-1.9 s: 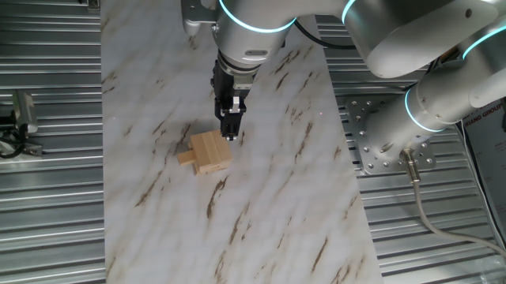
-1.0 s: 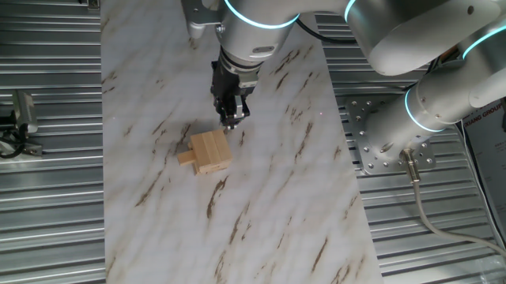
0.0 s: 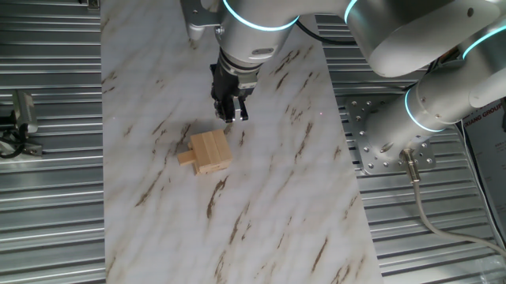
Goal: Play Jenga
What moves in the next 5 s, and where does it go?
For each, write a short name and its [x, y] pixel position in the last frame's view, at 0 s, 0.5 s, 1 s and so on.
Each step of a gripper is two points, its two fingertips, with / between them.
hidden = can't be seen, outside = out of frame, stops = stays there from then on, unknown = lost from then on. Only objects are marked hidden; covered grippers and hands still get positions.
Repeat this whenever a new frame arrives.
gripper: [219, 114]/[219, 114] [219, 114]/[219, 114] [213, 118]/[213, 118] [207, 121]/[207, 121] [204, 123]/[204, 123] [200, 130]/[200, 130] [196, 134]/[196, 134] [194, 137]/[194, 137] [191, 140]/[191, 140] [189, 142]/[189, 142] [185, 146]/[185, 146]

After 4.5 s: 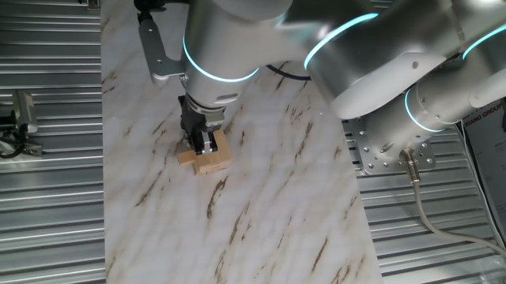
gripper: [189, 142]/[189, 142] [186, 145]/[186, 145] [185, 147]/[185, 147] [183, 148]/[183, 148] [185, 152]/[182, 145] stops

